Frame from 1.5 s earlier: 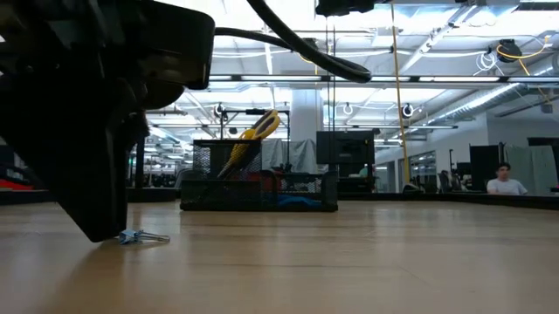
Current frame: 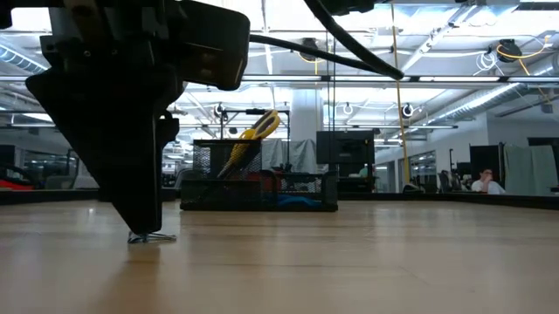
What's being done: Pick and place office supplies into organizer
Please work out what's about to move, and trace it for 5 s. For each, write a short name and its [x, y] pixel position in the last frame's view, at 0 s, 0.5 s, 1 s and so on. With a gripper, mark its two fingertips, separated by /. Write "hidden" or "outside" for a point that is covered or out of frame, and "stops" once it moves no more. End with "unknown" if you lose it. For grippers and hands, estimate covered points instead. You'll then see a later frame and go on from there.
blue binder clip: [150, 237] [145, 236] [129, 233] [123, 231] stops
robot's left gripper: [151, 229]/[146, 228] [145, 227]/[139, 226] [134, 175]/[125, 175] [128, 180]/[114, 178] [161, 180]/[154, 177] [122, 210]/[108, 210] [130, 215]/[115, 213] [144, 214]/[130, 212] [134, 216]/[120, 216] [125, 230]/[107, 232] [124, 242]/[107, 247]

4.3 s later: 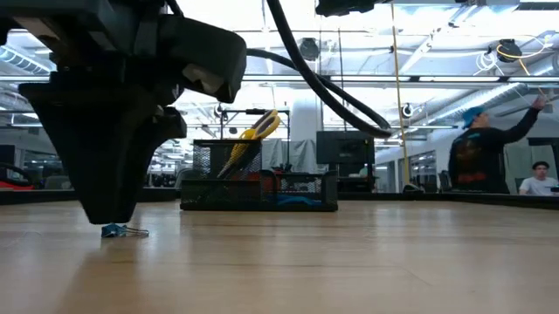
blue binder clip: [123, 231] [124, 231] [126, 231] [140, 226] [157, 221] [161, 203] [202, 173] [229, 153] [232, 155] stops
robot's left gripper: [123, 217]/[106, 217] [124, 241]/[107, 245] [126, 243]/[110, 247] [126, 244]/[120, 245] [154, 216]/[150, 217] [161, 197]/[157, 198] [193, 177]/[192, 177] [228, 145]/[228, 146] [230, 149]/[231, 150] stops

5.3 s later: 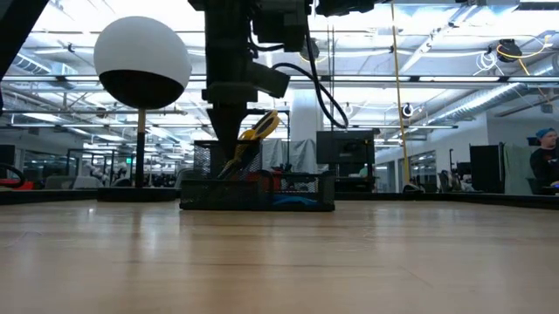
robot's left gripper: [229, 154]/[230, 156] [220, 160]/[222, 164] [197, 155]/[193, 160] [159, 154]/[154, 156] [108, 150]/[97, 143] outside outside outside outside outside outside

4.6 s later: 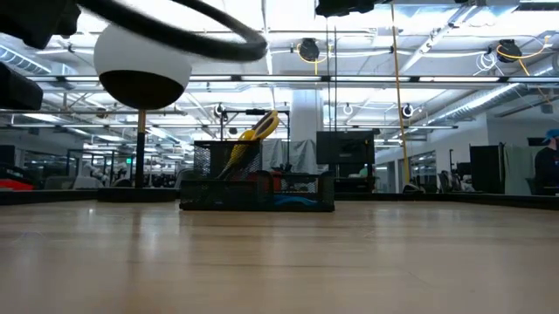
robot's left gripper: outside outside outside outside outside outside outside outside outside outside [126, 60]/[126, 60]

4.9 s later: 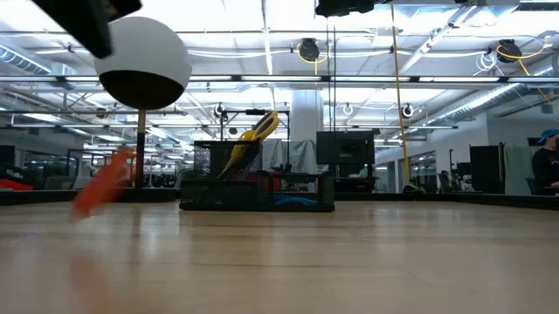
orange eraser: [103, 184] [134, 201] [164, 219] [170, 222] [170, 222] [170, 222] [170, 222] [170, 222] [166, 223] [160, 223] [157, 223]
robot's left gripper: [100, 51]/[100, 51] [150, 75]/[149, 74] [160, 78]/[141, 77] [141, 97]/[90, 99] [170, 141]/[121, 148] [192, 162]/[146, 170] [196, 185]/[148, 192] [200, 190]/[153, 197] [190, 230]/[142, 235] [156, 235]/[137, 236] [156, 236]/[138, 236]

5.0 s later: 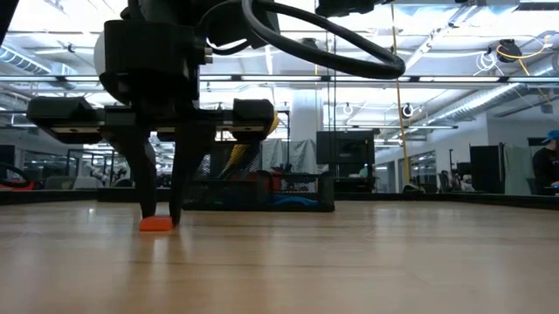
orange eraser: [157, 223] [180, 218] [209, 209] [242, 184] [252, 151] [238, 151] [238, 154] [233, 158] [230, 159] [228, 191] [228, 201]
robot's left gripper: [156, 236]/[138, 236] [174, 208]/[156, 210] [213, 202]/[199, 206] [248, 181]/[236, 186] [260, 139]/[253, 144] [242, 144]/[235, 148] [242, 149]/[236, 152] [232, 154]/[227, 157] [232, 157]/[225, 159] [235, 155]/[223, 160] [234, 156]/[228, 159]

